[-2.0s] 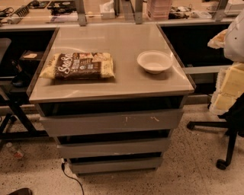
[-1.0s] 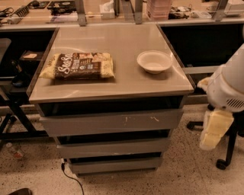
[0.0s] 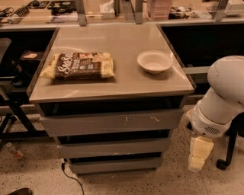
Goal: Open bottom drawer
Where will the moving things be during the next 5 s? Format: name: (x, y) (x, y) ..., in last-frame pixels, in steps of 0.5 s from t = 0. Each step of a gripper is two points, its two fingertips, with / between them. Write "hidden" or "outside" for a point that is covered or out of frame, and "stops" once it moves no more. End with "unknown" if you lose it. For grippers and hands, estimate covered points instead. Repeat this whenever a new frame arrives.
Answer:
robot gripper with yellow fingers: (187, 114)/(194, 170) (179, 126)/(184, 177) (171, 138)/(175, 185) (164, 148)/(166, 191) (159, 156)/(160, 193) (155, 160)/(155, 193) (152, 161)/(150, 193) (151, 161)/(149, 193) (149, 163)/(144, 193) (149, 160)/(142, 193) (149, 157)/(142, 189)

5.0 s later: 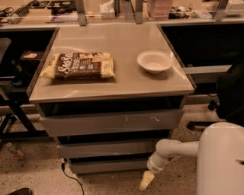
gray drawer: (116, 162) (116, 162) (116, 162) (116, 162) (116, 162) (116, 162) (116, 163) (116, 165) (116, 168) (117, 171) (117, 175)
robot gripper with yellow fingers: (149, 157)/(142, 189) (147, 161)/(141, 192) (149, 159)/(141, 189) (150, 156)/(141, 184) (149, 154)/(140, 181) (148, 155)/(139, 182) (146, 158)/(139, 185) (148, 162)/(140, 189) (149, 166)/(142, 193) (151, 171)/(144, 193) (152, 176)/(147, 193)

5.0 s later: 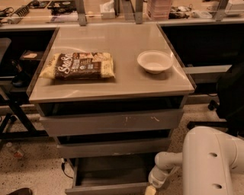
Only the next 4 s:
gray drawer: (117, 175) (117, 176) (118, 180) stops
robot gripper with yellow fingers: (152, 176)/(147, 193) (155, 181)/(151, 193) (160, 190)/(156, 193) outside (160, 192)/(156, 193) (155, 189)/(154, 193) (149, 185)/(151, 193) (146, 183)/(149, 193) (144, 182)/(147, 193)

